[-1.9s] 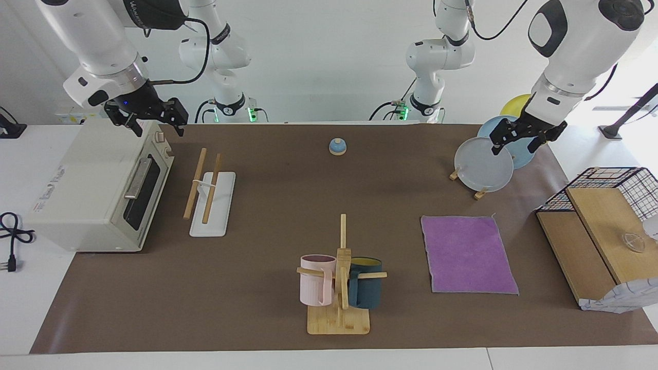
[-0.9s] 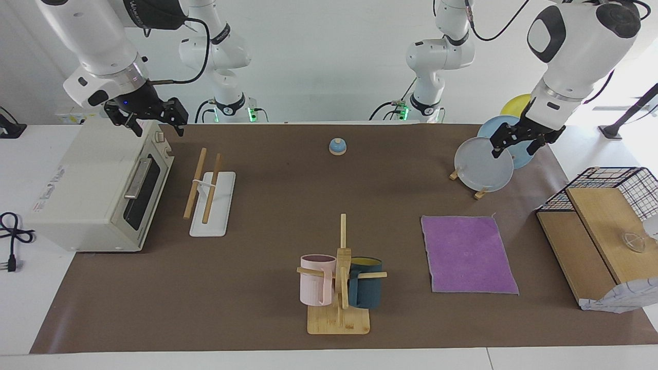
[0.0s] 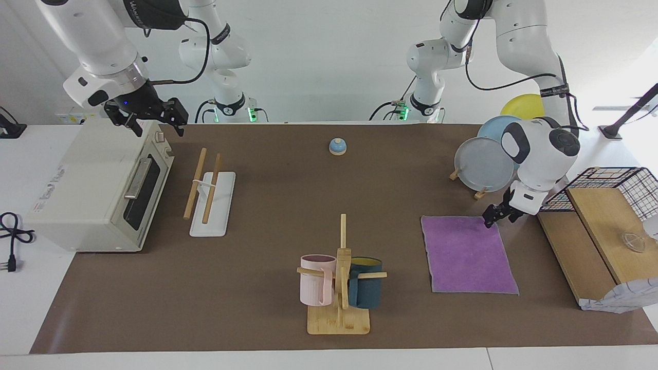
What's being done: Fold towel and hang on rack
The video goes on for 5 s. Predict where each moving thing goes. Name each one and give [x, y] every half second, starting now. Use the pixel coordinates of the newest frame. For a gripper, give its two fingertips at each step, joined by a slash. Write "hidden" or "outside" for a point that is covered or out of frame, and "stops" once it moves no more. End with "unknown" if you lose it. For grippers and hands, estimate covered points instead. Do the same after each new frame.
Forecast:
purple and grey towel: [468, 254] [468, 254] [468, 254] [468, 254] [468, 254] [463, 253] [439, 245] stops
robot's left gripper: [490, 226]/[512, 221] [497, 230]/[509, 227] [493, 228]/[504, 225] [494, 224]/[495, 224] [496, 226]/[497, 226] [472, 217]/[473, 217] [416, 209]/[416, 209] [417, 204]/[440, 207] [435, 211]/[460, 214] [431, 220]/[454, 222] [432, 222]/[453, 225]
robot's right gripper: [141, 133]/[180, 133] [141, 133]/[180, 133] [141, 133]/[180, 133] [141, 133]/[180, 133] [141, 133]/[180, 133] [141, 133]/[180, 133] [141, 133]/[180, 133] [141, 133]/[180, 133] [143, 133]/[181, 133] [152, 128]/[190, 126] [174, 131]/[211, 126]

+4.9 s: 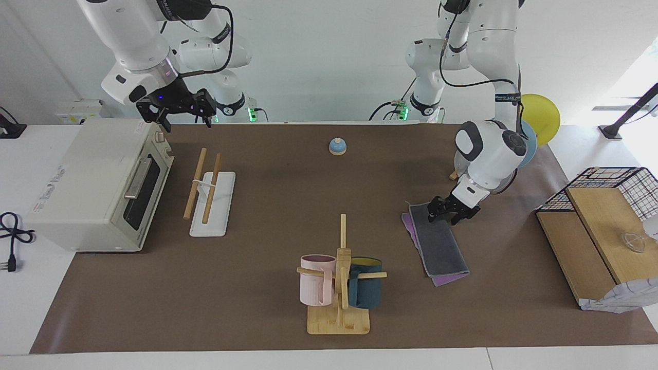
purple and grey towel: [437, 243] [437, 243] [437, 242] [440, 242] [425, 211] [410, 185] [391, 174] [376, 170] [374, 170] stops
robot's left gripper: [432, 222]/[453, 224] [434, 224]/[450, 226] [441, 227]/[441, 227] [440, 224]/[440, 224] [433, 203]/[434, 202] [420, 175]/[420, 175] [409, 161]/[408, 161] [390, 157]/[390, 157] [388, 157]/[387, 157] [385, 157]/[385, 157] [382, 156]/[382, 156]
robot's right gripper: [171, 129]/[208, 125] [182, 130]/[218, 125] [186, 133]/[221, 127] [187, 132]/[222, 125] [205, 132]/[239, 124] [248, 135]/[275, 130] [294, 135]/[309, 140] [329, 138]/[336, 150] [343, 146]/[347, 158] [352, 158]/[354, 170] [368, 157]/[373, 168]

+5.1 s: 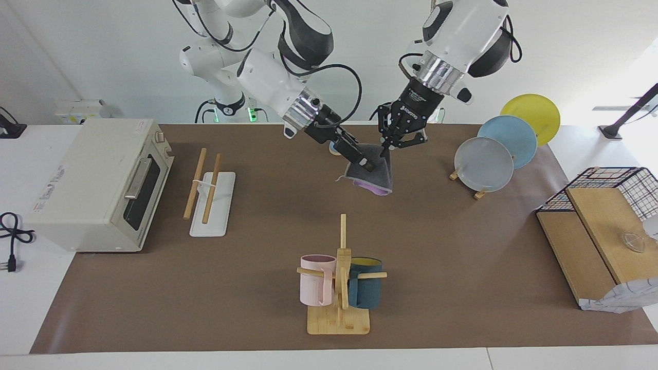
purple and grey towel: [370, 170] [370, 169] [369, 169] [352, 177] [291, 182] [244, 173] [223, 169] [205, 168] [192, 175] [190, 178] [203, 182]
robot's left gripper: [381, 156]/[381, 155] [381, 155]/[380, 155] [382, 157]/[378, 154] [395, 163]/[371, 142] [429, 172]/[408, 150] [461, 175]/[449, 155] [478, 174]/[481, 161] [483, 167]/[504, 158] [490, 156]/[521, 151] [484, 162]/[517, 160] [490, 156]/[524, 154]
robot's right gripper: [368, 158]/[373, 169] [374, 165]/[375, 167] [375, 165]/[375, 166] [361, 165]/[361, 165] [291, 167]/[291, 167] [242, 160]/[243, 159] [219, 156]/[219, 156] [184, 157]/[185, 157] [172, 170]/[172, 170] [164, 172]/[165, 172] [161, 173]/[176, 166]

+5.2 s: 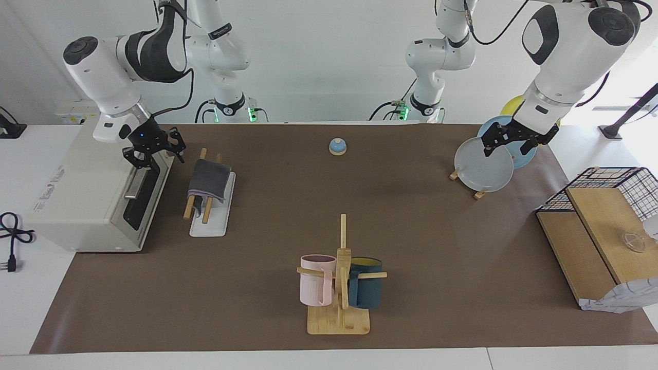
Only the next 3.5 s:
robot's right gripper: [159, 172]/[182, 162] [164, 155]/[196, 143] [168, 143]/[203, 137] [171, 141]/[207, 136] [165, 138]/[202, 134] [161, 139]/[198, 135] [157, 138]/[194, 135] [155, 140]/[193, 137]

